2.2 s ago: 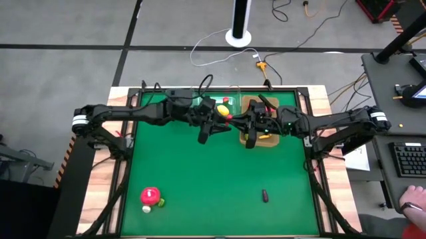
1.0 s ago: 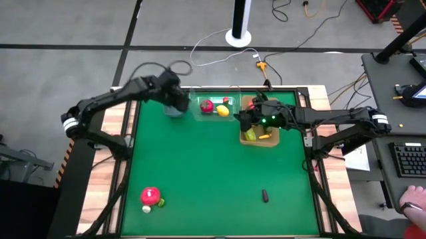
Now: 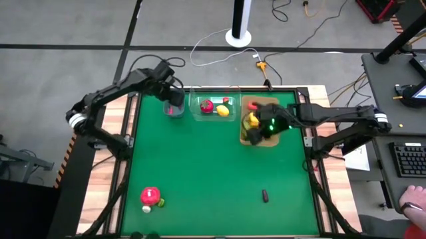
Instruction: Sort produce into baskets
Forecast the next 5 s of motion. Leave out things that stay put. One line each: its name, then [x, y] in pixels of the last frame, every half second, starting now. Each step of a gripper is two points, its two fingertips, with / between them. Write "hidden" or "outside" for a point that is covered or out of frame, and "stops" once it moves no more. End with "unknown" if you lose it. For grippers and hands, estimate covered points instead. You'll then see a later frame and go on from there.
small purple eggplant: [265, 196] [265, 196] hidden hidden hidden hidden [229, 133] [229, 131] hidden hidden hidden
robot's left gripper: [171, 99]/[177, 102] [189, 102]/[193, 107] [194, 111]/[197, 116] [195, 113]/[198, 118] [212, 139]/[211, 145] [229, 134]/[227, 140] [231, 129]/[230, 135] [231, 129]/[231, 130] [223, 121]/[223, 121] [181, 94]/[181, 94] [174, 104]/[175, 105]
robot's right gripper: [244, 137]/[249, 135] [263, 188]/[270, 186] [264, 200]/[271, 197] [264, 202]/[267, 200] [246, 162]/[246, 162] [233, 141]/[233, 140] [230, 135]/[230, 134] [230, 135]/[231, 132] [232, 128]/[235, 122] [236, 122]/[242, 114] [235, 118]/[242, 110]

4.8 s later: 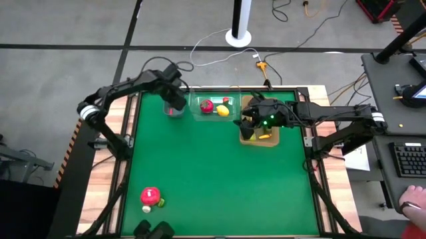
large red-yellow tomato: [150, 196] [150, 196] [150, 196] [150, 196] [150, 196] [150, 196] [150, 196] [151, 197] [151, 199] hidden [169, 128]
robot's left gripper: [175, 101]/[176, 101] [168, 105]/[171, 108] [166, 149]/[170, 151] [132, 189]/[141, 191] [130, 193]/[149, 194] [136, 192]/[154, 192] [140, 193]/[157, 193] [143, 194]/[159, 194] [145, 195]/[159, 195] [154, 173]/[168, 174] [160, 119]/[171, 127]
robot's right gripper: [235, 119]/[242, 111] [236, 112]/[242, 104] [234, 106]/[239, 98] [220, 118]/[222, 110] [210, 106]/[211, 96] [207, 107]/[208, 98] [207, 107]/[208, 99] [207, 107]/[208, 98] [207, 107]/[208, 98] [208, 106]/[209, 97] [211, 108]/[211, 99]

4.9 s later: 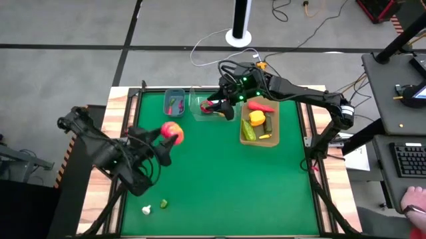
large red-yellow tomato: [172, 133] [159, 114] [174, 119] [203, 113] [194, 109] [196, 110] [198, 110] [197, 110] [197, 110] [198, 108] [207, 101]
robot's left gripper: [166, 129]/[176, 135] [153, 107]/[164, 118] [170, 106]/[175, 130] [202, 100]/[200, 120] [194, 101]/[186, 113] [197, 102]/[189, 114] [198, 102]/[190, 113] [199, 102]/[190, 113] [200, 101]/[190, 114] [200, 102]/[191, 115] [209, 113]/[203, 126]
robot's right gripper: [209, 107]/[209, 98] [220, 108]/[218, 97] [229, 106]/[226, 95] [234, 109]/[231, 96] [229, 109]/[229, 92] [218, 113]/[219, 89] [209, 118]/[210, 95] [206, 113]/[208, 91] [205, 114]/[205, 96] [208, 110]/[209, 93] [214, 98]/[218, 82]

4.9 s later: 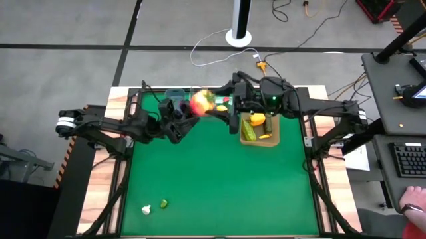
large red-yellow tomato: [203, 103] [221, 92] [220, 93] [220, 94] [221, 95] [220, 97] [218, 99] stops
robot's left gripper: [205, 106]/[199, 119] [215, 136]/[210, 145] [178, 153]/[188, 161] [174, 160]/[183, 170] [171, 167]/[179, 179] [168, 172]/[176, 185] [168, 172]/[177, 184] [169, 173]/[178, 185] [161, 192]/[171, 205] [160, 200]/[170, 211] [162, 203]/[167, 209]
robot's right gripper: [212, 104]/[214, 88] [220, 93]/[227, 83] [221, 100]/[228, 92] [215, 94]/[223, 86] [215, 94]/[224, 87] [213, 96]/[222, 89] [211, 95]/[221, 89] [210, 96]/[221, 88] [213, 91]/[223, 83] [212, 94]/[221, 84] [214, 99]/[222, 89]

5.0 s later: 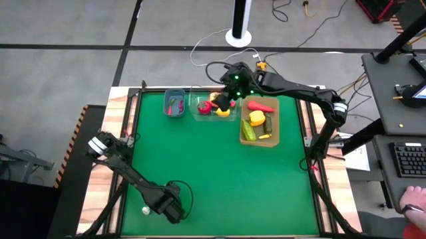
small green pepper: hidden hidden [180, 135] [190, 125] [206, 121] [207, 121] [209, 120] [210, 116] [194, 105] [179, 100] [175, 102]
robot's left gripper: [162, 203]/[167, 209] [174, 192]/[175, 194] [184, 137]/[184, 138] [194, 126]/[194, 127] [210, 122]/[210, 123] [210, 122]/[210, 123] [210, 122]/[210, 124] [192, 120]/[192, 127] [173, 145]/[178, 149] [151, 170]/[160, 173] [143, 180]/[153, 184]
robot's right gripper: [214, 99]/[222, 89] [225, 92]/[233, 79] [224, 113]/[224, 94] [214, 130]/[214, 103] [211, 133]/[210, 107] [211, 127]/[210, 110] [211, 122]/[211, 116] [215, 116]/[216, 110] [196, 109]/[197, 105] [177, 99]/[178, 97] [172, 105]/[173, 103]

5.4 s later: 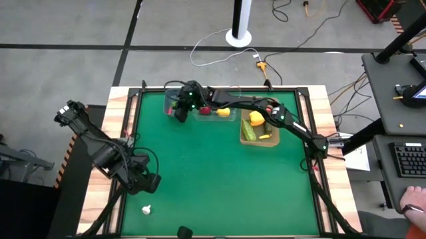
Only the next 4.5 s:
white garlic: [146, 210] [146, 210] [146, 210] hidden hidden hidden hidden [192, 131] [204, 120] [207, 115]
robot's left gripper: [141, 183]/[152, 187] [142, 183]/[152, 187] [144, 199]/[156, 202] [142, 214]/[152, 219] [141, 207]/[150, 212] [143, 209]/[150, 213] [158, 211]/[161, 213] [188, 142]/[190, 145] [205, 116]/[206, 120] [207, 114]/[207, 118]
robot's right gripper: [174, 107]/[175, 104] [173, 106]/[177, 100] [177, 101]/[181, 92] [187, 96]/[190, 86] [196, 101]/[200, 91] [198, 102]/[202, 92] [203, 102]/[206, 92] [214, 92]/[217, 80] [218, 98]/[219, 84] [209, 113]/[208, 101]

